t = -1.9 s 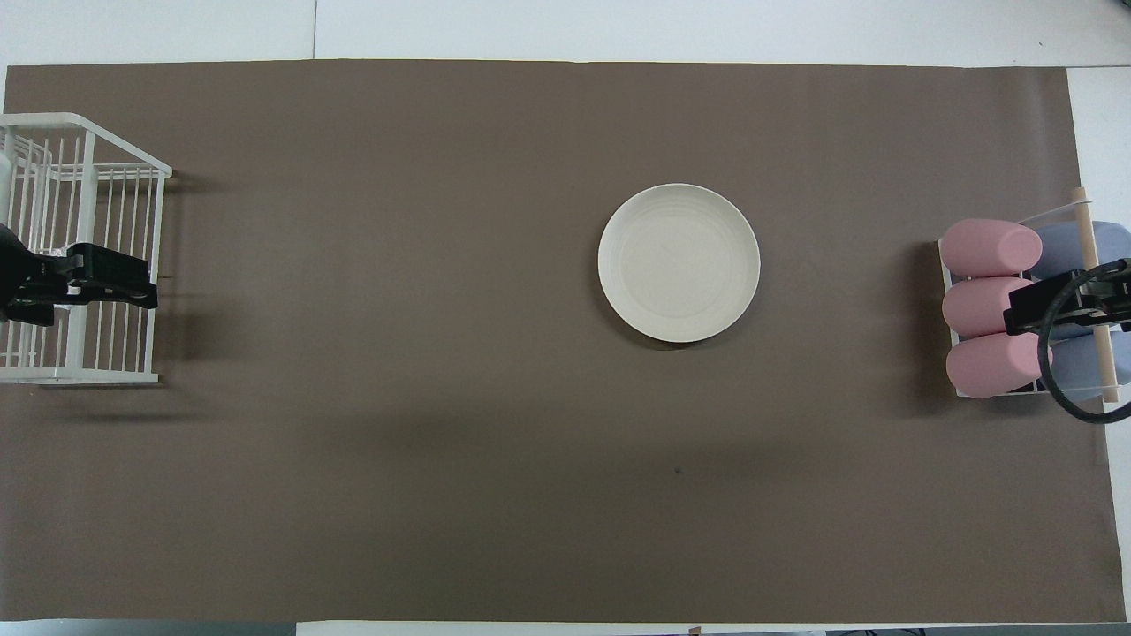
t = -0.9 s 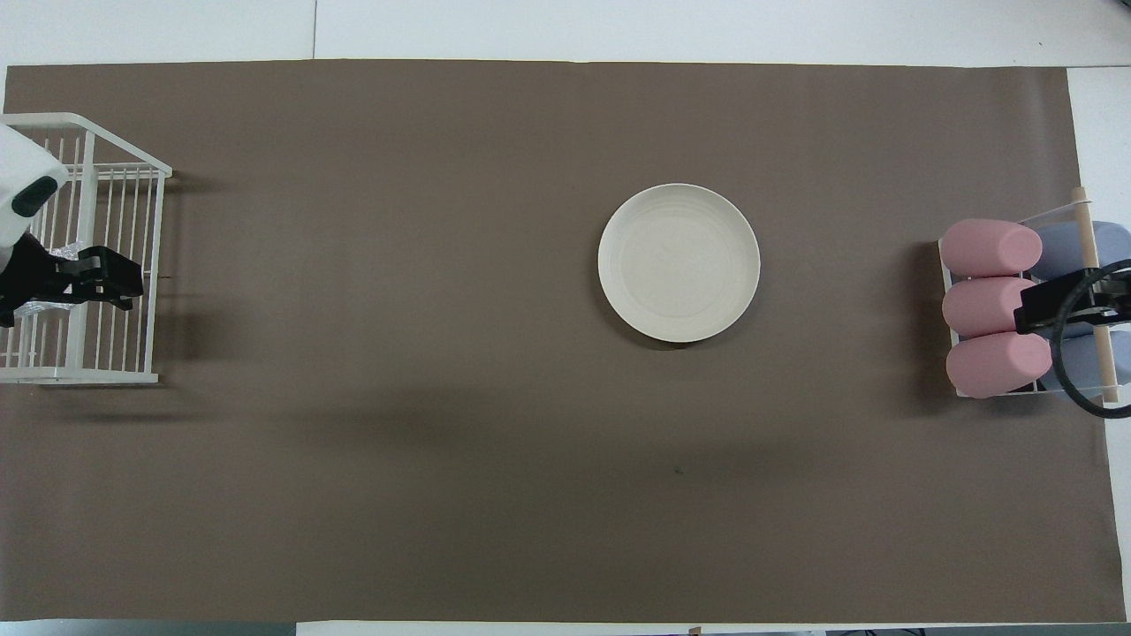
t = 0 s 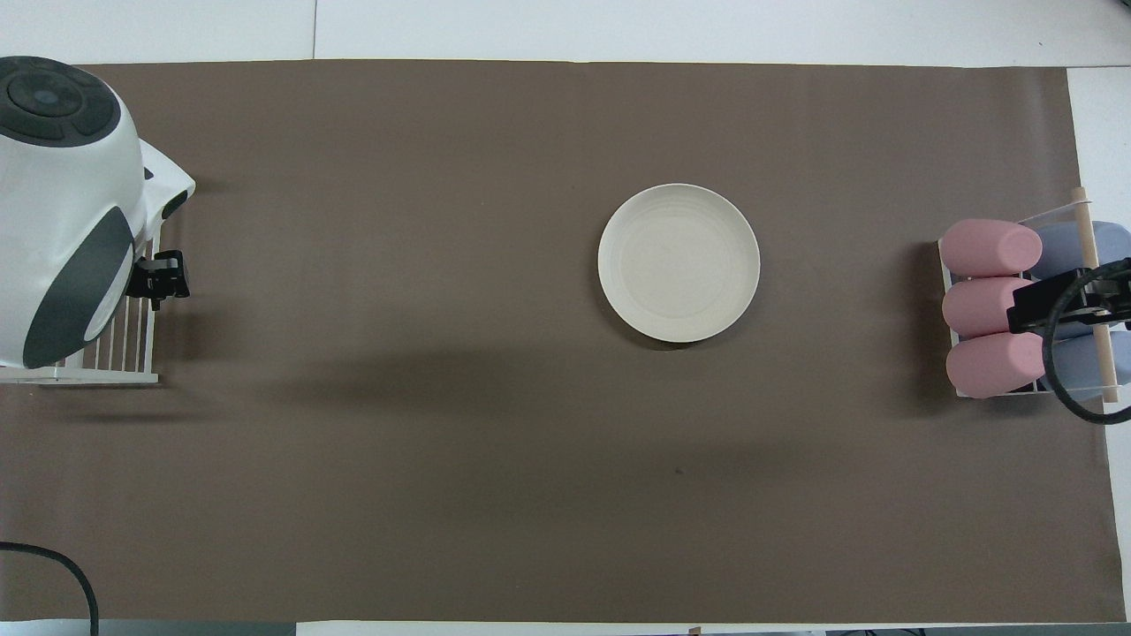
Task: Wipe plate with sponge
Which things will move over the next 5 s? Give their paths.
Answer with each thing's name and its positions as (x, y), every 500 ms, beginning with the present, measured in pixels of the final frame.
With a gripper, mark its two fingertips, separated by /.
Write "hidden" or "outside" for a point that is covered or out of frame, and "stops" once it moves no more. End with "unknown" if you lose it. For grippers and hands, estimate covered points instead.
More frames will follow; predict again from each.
silver mesh sponge: hidden hidden hidden hidden hidden hidden hidden (183, 293) (286, 279) (350, 296) (456, 351)
robot's left gripper: (147, 302)/(41, 307) (159, 297)/(54, 301) (116, 291)/(15, 287) (109, 279)/(14, 271) (72, 268)/(11, 264) (44, 266)/(39, 265) (38, 250)/(34, 251) (182, 258)/(178, 260) (275, 234)/(272, 236) (354, 282)/(353, 285) (450, 329)/(450, 331)
robot's right gripper: (1125, 315)/(1016, 319) (1112, 313)/(1003, 319) (1114, 312)/(1005, 319) (1106, 312)/(995, 303) (1054, 336)/(955, 291) (1029, 352)/(943, 285) (965, 368)/(897, 280) (875, 352)/(822, 252) (784, 356)/(748, 251) (675, 390)/(657, 280) (524, 444)/(527, 338)

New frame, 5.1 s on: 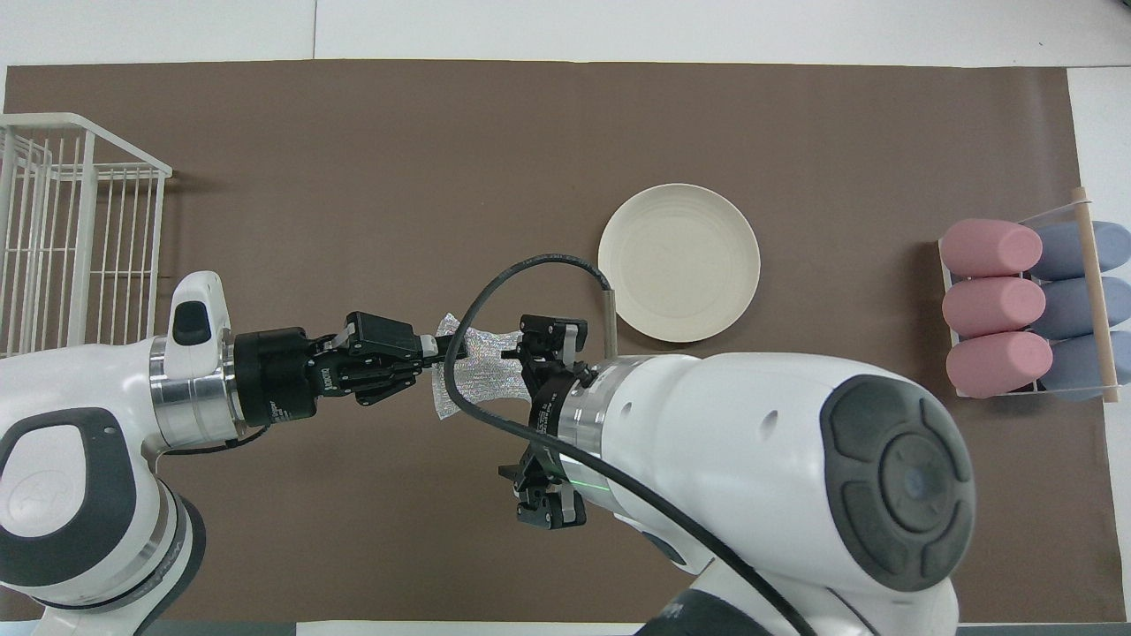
silver mesh sponge: (484, 366) (488, 387) (484, 401) (479, 408) (474, 413) (496, 414) (569, 396) (633, 349) (657, 310) (699, 297) (663, 306)
robot's left gripper: (458, 341)/(458, 343) (459, 372)/(459, 373) (454, 377)/(454, 379) (456, 384)/(456, 386) (456, 390)/(456, 391) (450, 382)/(448, 405) (441, 382)/(431, 410) (378, 366)/(353, 394) (309, 340)/(269, 370) (226, 330)/(165, 354) (196, 334)/(126, 354)
robot's right gripper: (512, 463)/(513, 359) (526, 467)/(520, 379) (525, 456)/(519, 382) (510, 439)/(508, 412) (509, 426)/(509, 425) (515, 429)/(515, 427) (627, 371)/(627, 370) (666, 314)/(665, 313) (677, 299)/(676, 298) (725, 278)/(724, 278) (683, 293)/(682, 293)

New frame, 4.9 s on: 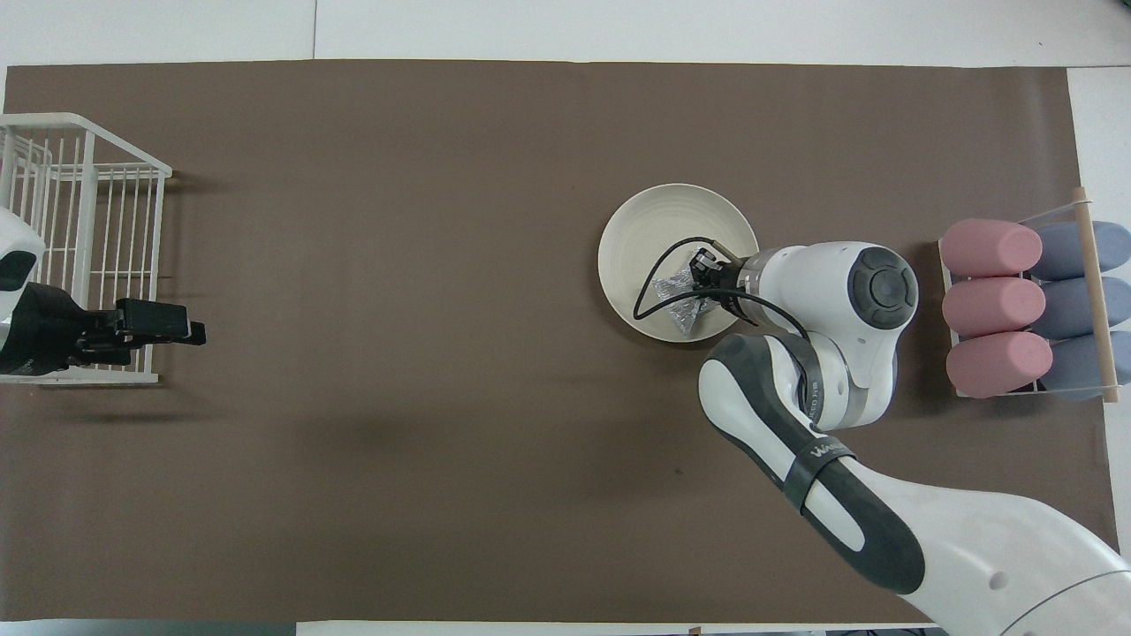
silver mesh sponge: (684, 300) (677, 302) (710, 292) (647, 309) (631, 292) (553, 334) (494, 386) hidden hidden hidden hidden
robot's left gripper: (195, 334)/(125, 354) (199, 333)/(129, 355) (219, 326)/(155, 353) (224, 325)/(161, 354) (228, 323)/(167, 353) (273, 296)/(239, 340) (351, 296)/(336, 345) (412, 336)/(395, 379) (449, 357)/(429, 394) (466, 374)/(463, 380) (464, 376)/(463, 378)
robot's right gripper: (701, 286)/(701, 285) (677, 296)/(676, 295) (719, 280)/(718, 279) (663, 298)/(663, 297) (652, 282)/(652, 281) (586, 326)/(585, 325) (534, 369)/(533, 368) (521, 376)/(520, 375) (522, 373)/(522, 372) (523, 373)/(522, 371) (533, 384)/(516, 357)

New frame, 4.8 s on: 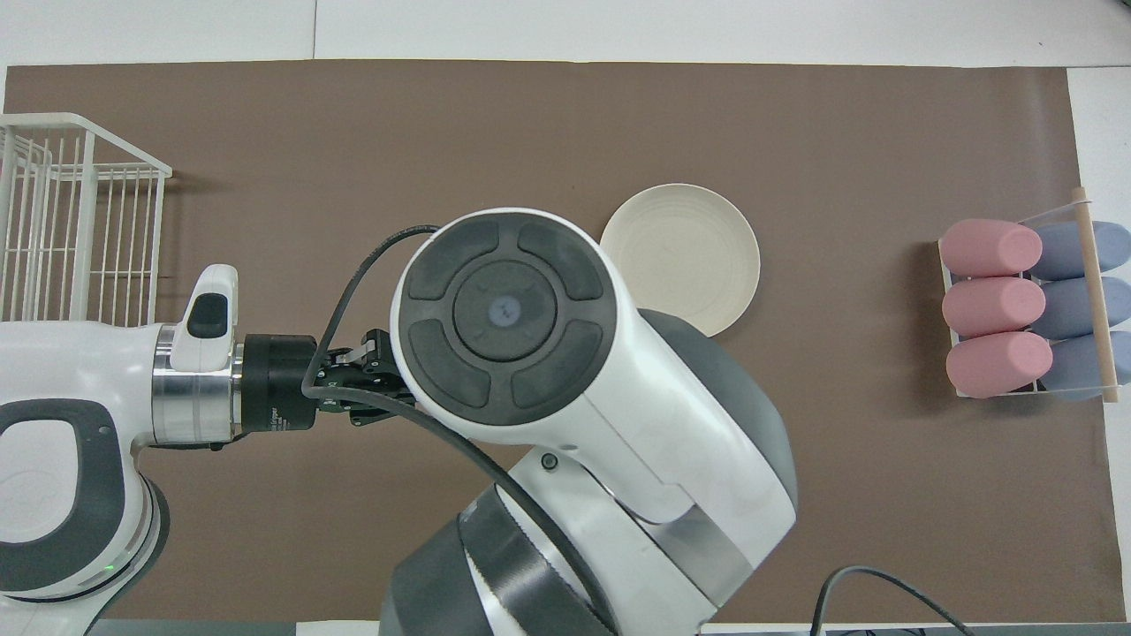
silver mesh sponge: hidden (474, 378) (425, 354) (345, 367) (230, 358) (106, 355) hidden hidden hidden hidden hidden
robot's left gripper: (465, 376)/(464, 378) (458, 371)/(457, 373) (402, 346)/(401, 348) (321, 363)/(319, 365) (207, 349)/(204, 351) (92, 344)/(88, 345) (17, 306)/(11, 306) (14, 269)/(9, 268) (39, 284)/(34, 284) (69, 276)/(42, 276) (103, 266)/(11, 267)
robot's right gripper: (524, 375)/(521, 368) (564, 389)/(521, 324) (668, 337)/(595, 261) (842, 288)/(743, 243) (983, 246)/(877, 231) (1020, 238)/(916, 231) (1050, 251)/(945, 247) (1058, 264)/(952, 262) (1080, 265)/(975, 263) (1079, 266)/(975, 265) (1081, 275)/(976, 275)

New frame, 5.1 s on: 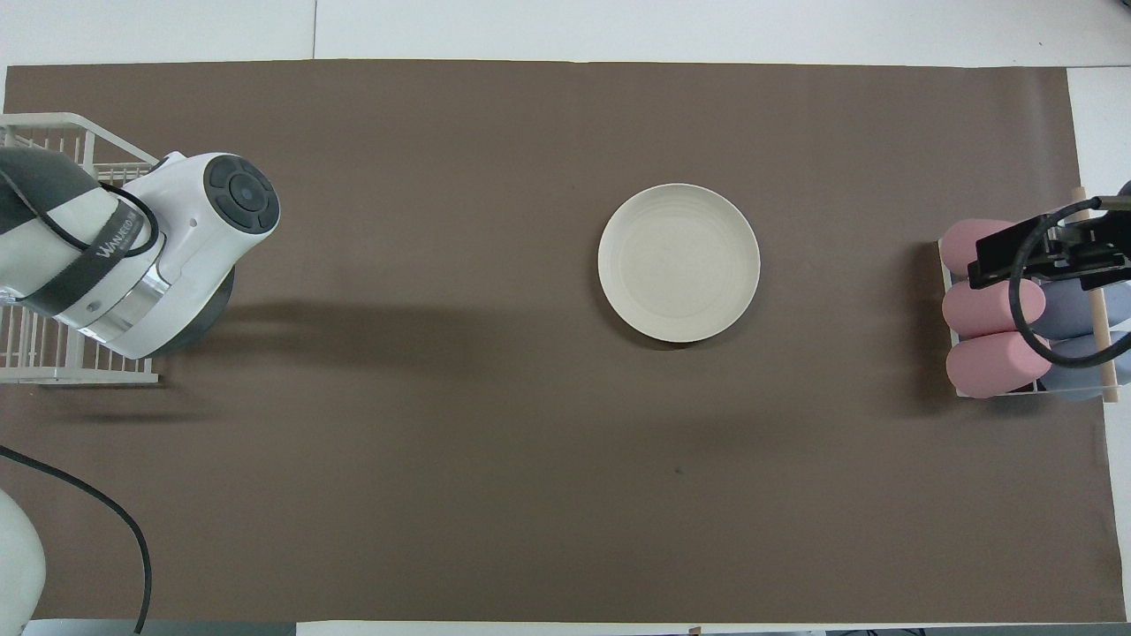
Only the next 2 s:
robot's left gripper: (105, 262)/(11, 266) (57, 240)/outside (69, 301)/outside (118, 315)/(22, 339) (115, 288)/(18, 311)

